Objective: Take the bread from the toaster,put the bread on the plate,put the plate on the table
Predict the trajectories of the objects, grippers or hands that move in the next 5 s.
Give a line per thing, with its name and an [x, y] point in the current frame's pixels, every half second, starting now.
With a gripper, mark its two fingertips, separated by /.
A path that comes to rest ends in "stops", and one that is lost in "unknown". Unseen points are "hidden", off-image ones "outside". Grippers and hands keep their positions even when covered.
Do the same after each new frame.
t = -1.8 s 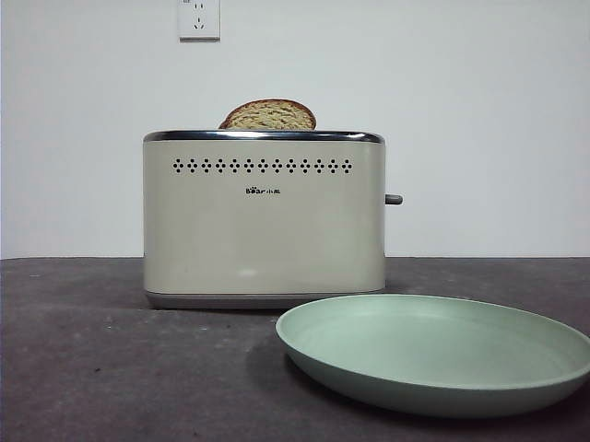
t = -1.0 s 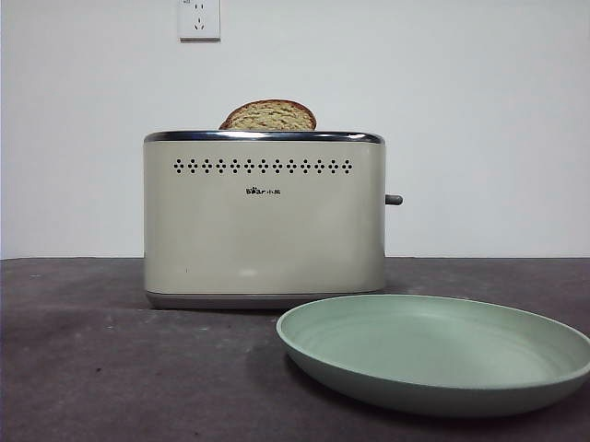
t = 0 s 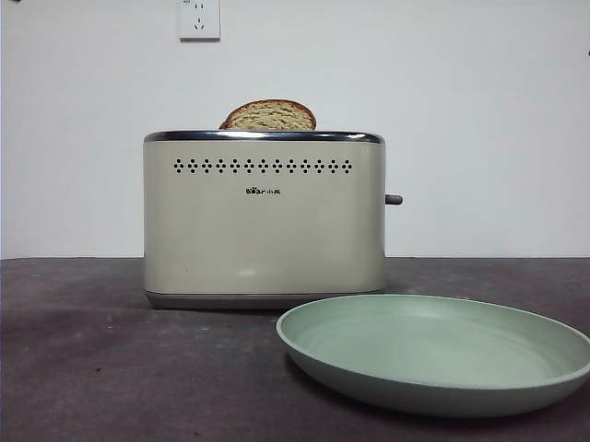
slice of bread: [265, 154] [265, 154] [265, 154] [265, 154] [265, 154] [265, 154] [265, 133] [258, 66] [221, 4] [165, 3] [104, 30]
left gripper: [18, 0]/[44, 0] [33, 34]/[63, 0] [136, 19]/[171, 0] [200, 57]/[234, 30] [230, 94]/[264, 76] [249, 119]/[268, 113] [249, 102]/[260, 100] [246, 84]/[254, 84] outside outside outside
right gripper: outside [586, 53]/[588, 72] [586, 53]/[588, 72] [588, 54]/[588, 73] [588, 54]/[588, 73] [588, 54]/[588, 73] [588, 54]/[588, 73] [587, 57]/[588, 76] [568, 116]/[588, 135] [528, 211]/[574, 230] [501, 300]/[545, 315]

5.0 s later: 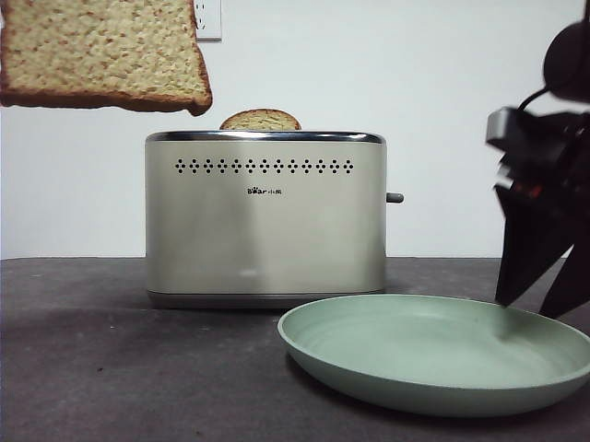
slice of bread: [101, 31] [94, 12] [129, 2] [197, 63] [241, 142] [270, 205] [277, 250] [285, 337] [287, 355] stops
pale green plate: [435, 354] [429, 354] [372, 284] [279, 223] [254, 214] [257, 223] [266, 257] [275, 342] [277, 360] stops
left gripper: outside outside outside [159, 18]/[171, 0] [189, 100]/[219, 58] [219, 136]/[258, 82] [235, 48]/[265, 0] outside outside outside outside
right gripper: [501, 304]/[544, 318] [504, 326]/[520, 331] [456, 251]/[467, 255] [387, 197]/[398, 200] [369, 187]/[381, 191] [372, 193]/[384, 197] [378, 220]/[390, 224] [379, 311]/[391, 313] [374, 248]/[406, 264] outside outside

